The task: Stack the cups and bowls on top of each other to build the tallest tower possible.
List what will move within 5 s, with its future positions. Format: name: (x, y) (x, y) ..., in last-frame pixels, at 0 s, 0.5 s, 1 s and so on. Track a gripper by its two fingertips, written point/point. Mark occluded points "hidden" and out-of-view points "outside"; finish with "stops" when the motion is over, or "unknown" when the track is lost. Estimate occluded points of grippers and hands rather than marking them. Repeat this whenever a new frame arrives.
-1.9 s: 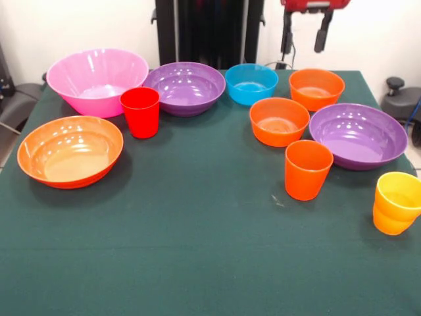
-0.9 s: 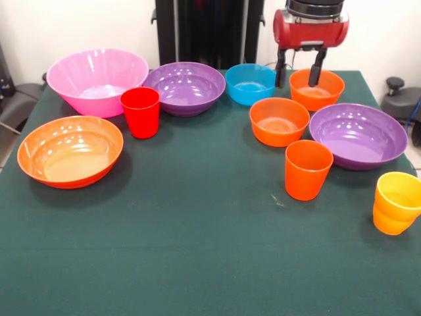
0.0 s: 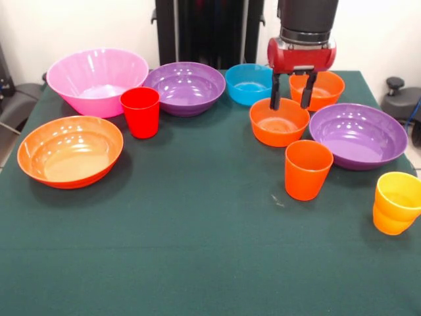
gripper: (303, 108)/(281, 109) (302, 115)/(281, 117) (303, 118)/(282, 120) (302, 113)/(282, 116) (308, 102)/(288, 104) (318, 97)/(298, 100) (319, 95)/(299, 97) (308, 102)/(289, 103) (304, 111)/(285, 112) (303, 113)/(285, 115) (299, 110)/(281, 113)

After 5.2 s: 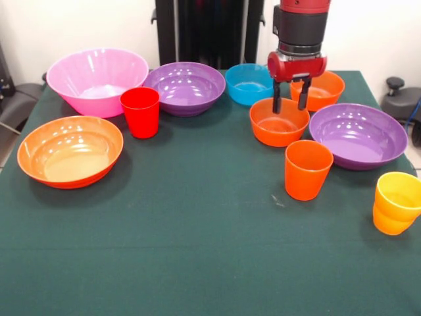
small orange bowl: (280, 122) (280, 122) (280, 122) (282, 118) (288, 109) (289, 105) (287, 113) (286, 115) (285, 115) (277, 113) (264, 115)
gripper: (301, 109)/(283, 112) (309, 106)/(292, 109) (316, 102)/(299, 106) (311, 101)/(295, 104) (303, 105)/(288, 108) (300, 107)/(285, 110) (301, 105)/(286, 108) (303, 102)/(287, 104) (302, 101)/(294, 102) (299, 102)/(299, 102) (288, 102)/(288, 102)

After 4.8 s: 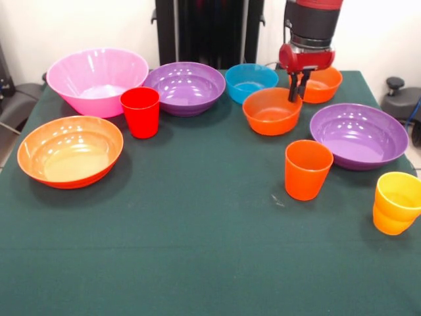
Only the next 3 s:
small orange bowl: (272, 111) (250, 121) (248, 136) (234, 147) (224, 156) (221, 162) (218, 164)
gripper: (295, 101)/(295, 101) (277, 110)/(277, 110) (281, 128)/(281, 128) (269, 141)/(269, 141) (257, 150)/(257, 150) (254, 158)/(254, 158) (251, 161)/(251, 161)

